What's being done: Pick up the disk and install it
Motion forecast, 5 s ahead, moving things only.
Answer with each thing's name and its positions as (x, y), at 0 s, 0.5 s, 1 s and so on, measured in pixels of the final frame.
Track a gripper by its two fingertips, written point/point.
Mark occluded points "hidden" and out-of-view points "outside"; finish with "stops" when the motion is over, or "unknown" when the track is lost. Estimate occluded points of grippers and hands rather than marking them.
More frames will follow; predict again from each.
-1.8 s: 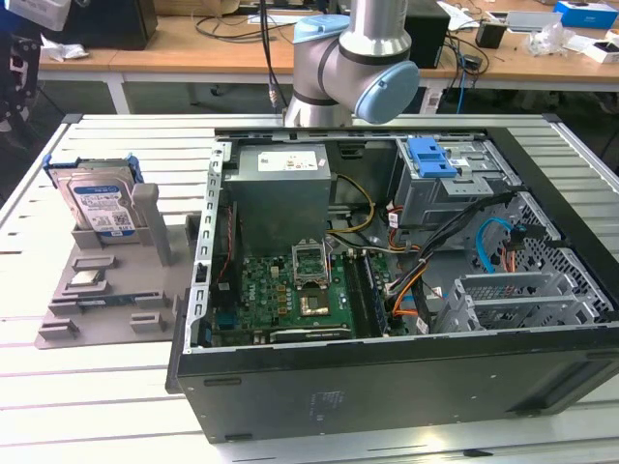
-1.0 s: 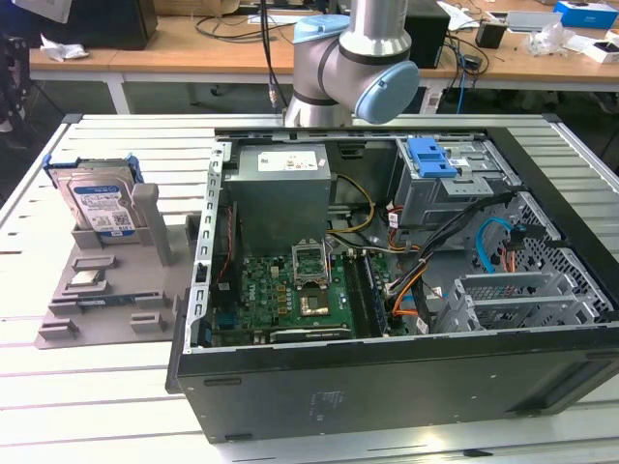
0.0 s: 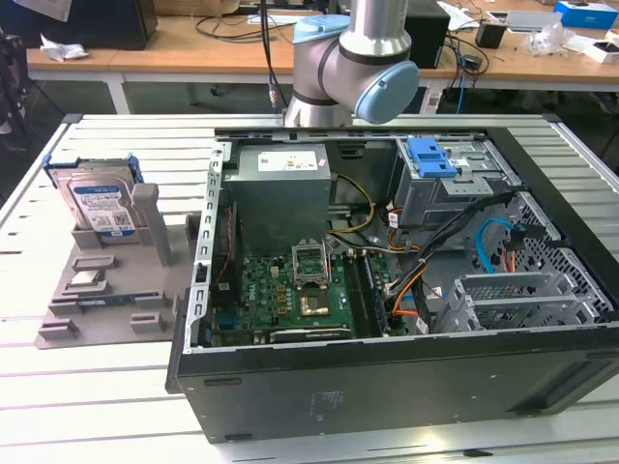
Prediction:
gripper: (22, 142)/(22, 143) (28, 133)/(15, 151) (32, 129)/(16, 150) (37, 128)/(23, 149) (45, 130)/(33, 151) (60, 131)/(49, 151) (68, 136)/(58, 155) (74, 149)/(65, 168) (77, 156)/(70, 175) (81, 164)/(74, 183) (85, 171)/(78, 191)

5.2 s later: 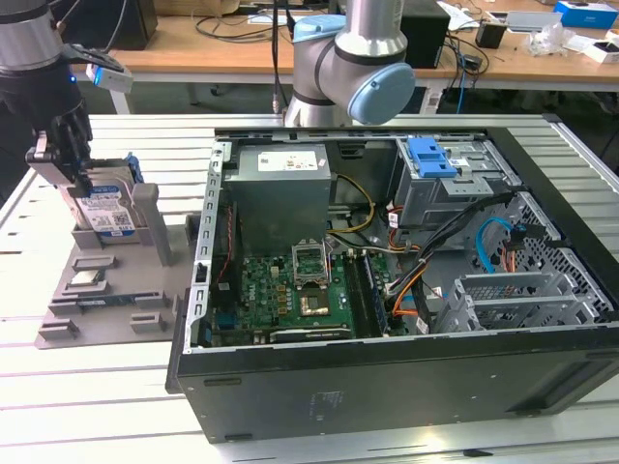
hard disk in blue caddy: (102, 200) (102, 200) (103, 199) (103, 199) (103, 199) (102, 197) (101, 195) (100, 194) (98, 189) (94, 183) (90, 174)
gripper: (86, 173)/(79, 192) (86, 174)/(80, 193) (86, 177)/(81, 190) (86, 177)/(81, 190) (86, 177)/(81, 190) (86, 177)/(81, 190) (84, 173)/(79, 186) (83, 171)/(78, 185) (81, 166)/(76, 180) (78, 160)/(73, 173) (74, 150)/(69, 164)

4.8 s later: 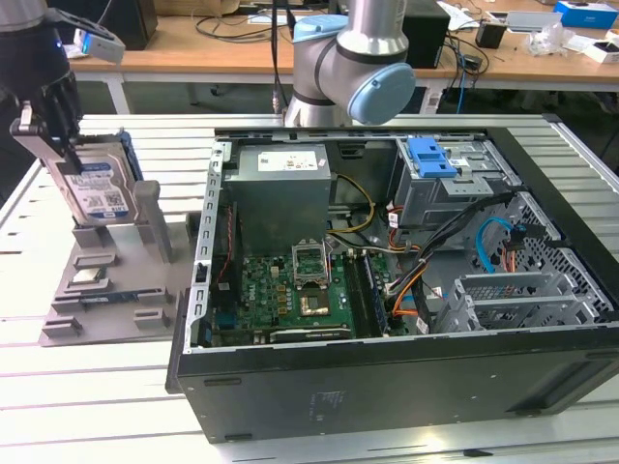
hard disk in blue caddy: (92, 180) (86, 165) (80, 150) (75, 135) (71, 125) (63, 107) (56, 90) (48, 75) (41, 61) (37, 51) (41, 50)
gripper: (76, 155)/(71, 168) (70, 141)/(64, 155) (63, 126)/(57, 140) (55, 109)/(49, 122) (49, 95)/(43, 108) (42, 78)/(34, 91) (35, 62)/(27, 74) (23, 35)/(14, 47) (18, 23)/(8, 35) (13, 12)/(3, 23) (13, 11)/(3, 23)

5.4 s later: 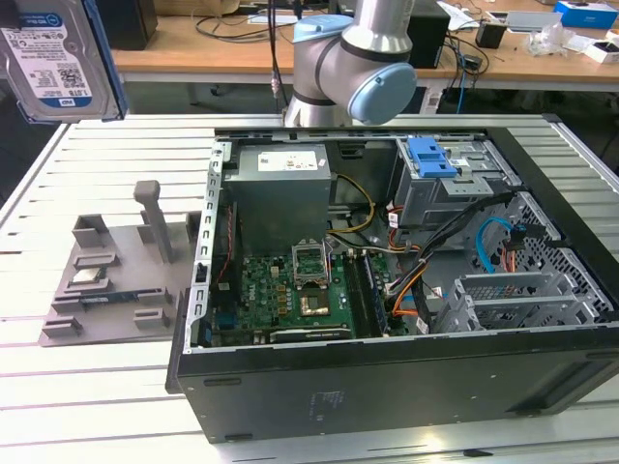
hard disk in blue caddy: (45, 50) (63, 51) (80, 51) (115, 51) (138, 51) (167, 52) (195, 52) (224, 53) (252, 53) (281, 53) (308, 54)
gripper: (23, 12)/(13, 23) (42, 12)/(33, 23) (63, 13)/(55, 24) (94, 14)/(88, 25) (123, 15)/(118, 26) (147, 16)/(144, 27) (177, 16)/(175, 28) (205, 17)/(204, 29) (236, 19)/(236, 30) (265, 20)/(267, 31) (293, 21)/(296, 32)

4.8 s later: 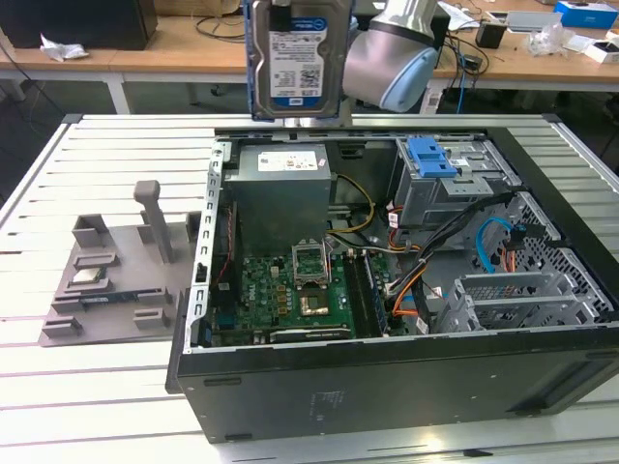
hard disk in blue caddy: (298, 53) (323, 54) (349, 55) (370, 57) (374, 62) (377, 66) (381, 72) (385, 80) (391, 90) (396, 100) (402, 111)
gripper: (284, 20)/(286, 31) (314, 22)/(318, 32) (346, 23)/(351, 34) (356, 26)/(362, 37) (360, 31)/(365, 42) (363, 36)/(369, 48) (367, 43)/(373, 55) (369, 48)/(376, 62) (374, 58)/(381, 72) (379, 69)/(386, 84) (385, 84)/(394, 101)

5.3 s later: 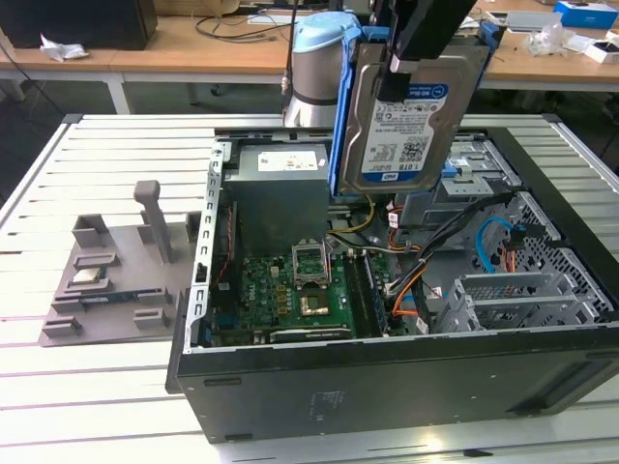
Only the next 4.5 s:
hard disk in blue caddy: (405, 119) (412, 133) (419, 148) (426, 162) (437, 176) (465, 187) (514, 191) (546, 195) (571, 198) (591, 198)
gripper: (388, 89)/(397, 107) (392, 99)/(402, 118) (399, 115)/(409, 136) (406, 130)/(417, 153) (413, 145)/(425, 170) (434, 155)/(448, 181) (486, 159)/(503, 184) (522, 164)/(540, 190) (546, 167)/(565, 192) (571, 167)/(591, 191)

